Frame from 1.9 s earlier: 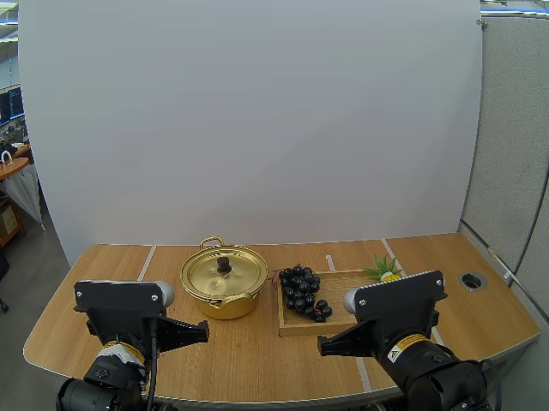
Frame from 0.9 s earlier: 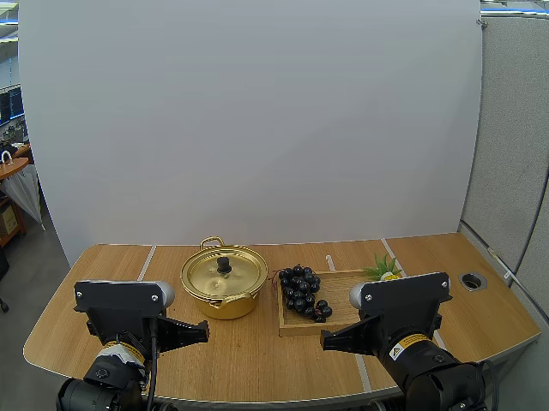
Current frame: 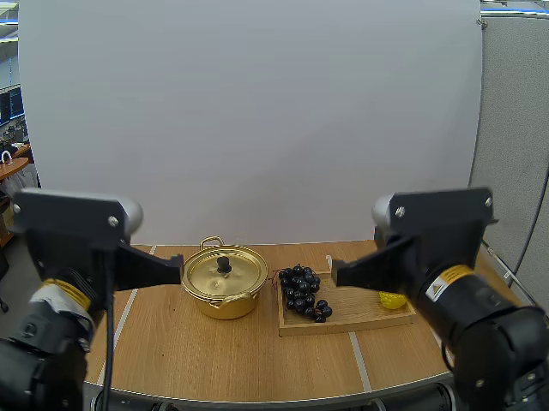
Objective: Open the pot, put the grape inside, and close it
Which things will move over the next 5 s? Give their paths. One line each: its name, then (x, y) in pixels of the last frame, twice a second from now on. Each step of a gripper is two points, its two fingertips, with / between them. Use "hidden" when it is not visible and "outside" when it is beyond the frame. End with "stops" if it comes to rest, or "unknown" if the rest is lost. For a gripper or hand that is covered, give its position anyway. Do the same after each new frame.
gold pot lid with black knob: (224, 272) (224, 272) (224, 272) (224, 272) (224, 272) (224, 272) (224, 272) (224, 272) (224, 273) (217, 224) (202, 133)
robot's left gripper: (131, 223)/(131, 223) (119, 224)/(119, 224) (141, 234)/(141, 234) (130, 242)/(171, 247) (148, 230)/(190, 251) (183, 247)/(215, 269) (204, 241)/(232, 256) (215, 255)/(241, 269) (216, 258)/(240, 271) (222, 251)/(233, 256) (198, 104)/(212, 112)
robot's right gripper: (379, 243)/(379, 243) (383, 236)/(383, 236) (369, 251)/(369, 251) (342, 262)/(389, 258) (341, 261)/(389, 257) (341, 259)/(389, 255) stops

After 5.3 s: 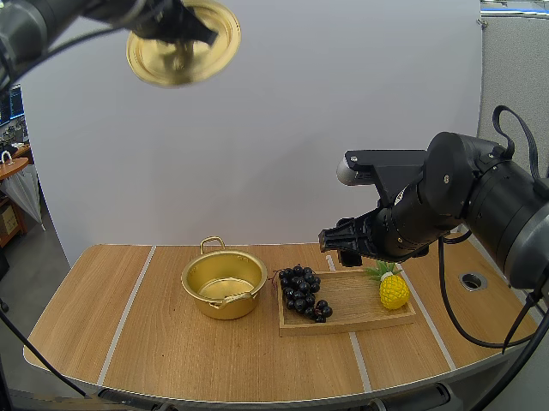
gold pot lid with black knob: (184, 41) (165, 0) hidden hidden hidden hidden hidden hidden hidden hidden hidden
bunch of dark grapes: (303, 292) (303, 292) (303, 292) (303, 292) (303, 292) (303, 292) (303, 293) (304, 293) (302, 285) (300, 263) (283, 245)
robot's left gripper: (172, 15)/(188, 22) outside outside stops
robot's right gripper: (341, 256)/(389, 252) (327, 257)/(373, 253) (307, 264)/(347, 262) (288, 270)/(326, 268) (290, 273)/(327, 272) (287, 282)/(322, 281) (284, 293)/(319, 291) (287, 297)/(318, 296) (295, 281)/(312, 280) (298, 241)/(314, 240) (299, 225)/(315, 224)

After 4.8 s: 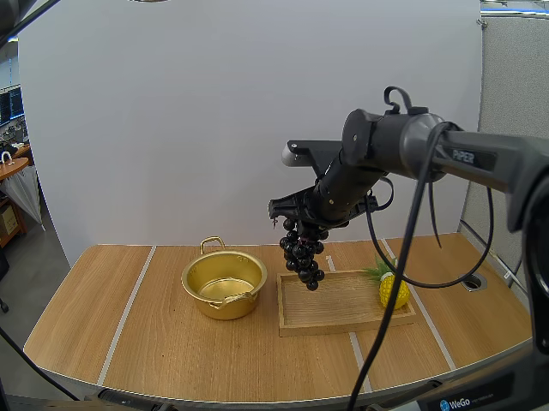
bunch of dark grapes: (302, 251) (254, 236) (232, 240) (228, 257) (223, 275) (220, 282) stops
robot's right gripper: (300, 230)/(316, 229) (272, 205)/(289, 202) (228, 212)/(243, 209) (228, 267)/(240, 262) (225, 278)/(237, 274) (210, 282)/(241, 272) (205, 247)/(239, 236) (209, 204)/(248, 194) (238, 217)/(283, 201) (284, 303)/(328, 275) (313, 296)/(314, 296)

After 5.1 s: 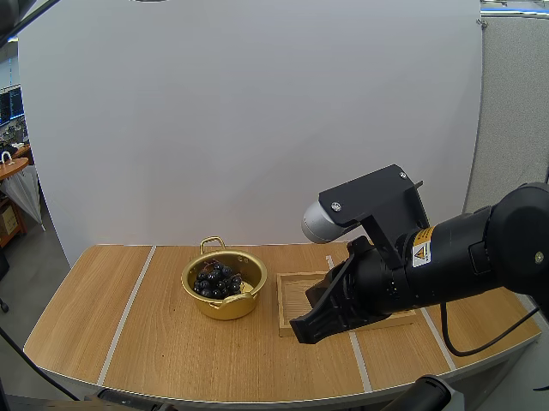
gold pot lid with black knob: hidden hidden hidden (185, 115) (215, 212) (223, 246) (225, 267) (225, 272) stops
robot's left gripper: outside outside (152, 1)/(170, 8) (191, 94)/(205, 101) (213, 211)/(224, 218) (224, 232)/(233, 238) (226, 255)/(235, 261) (225, 262)/(234, 269) (226, 263)/(235, 270) (217, 233)/(241, 252) (201, 185)/(234, 215)

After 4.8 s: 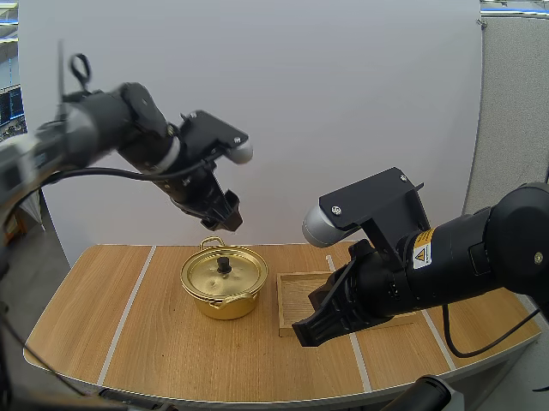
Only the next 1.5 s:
robot's left gripper: (209, 197)/(238, 222) (180, 161)/(224, 197) (172, 220)/(216, 250) (197, 291)/(197, 291)
robot's right gripper: (317, 300)/(317, 300) (329, 291)/(329, 291) (357, 276)/(357, 276) (359, 277)/(359, 277)

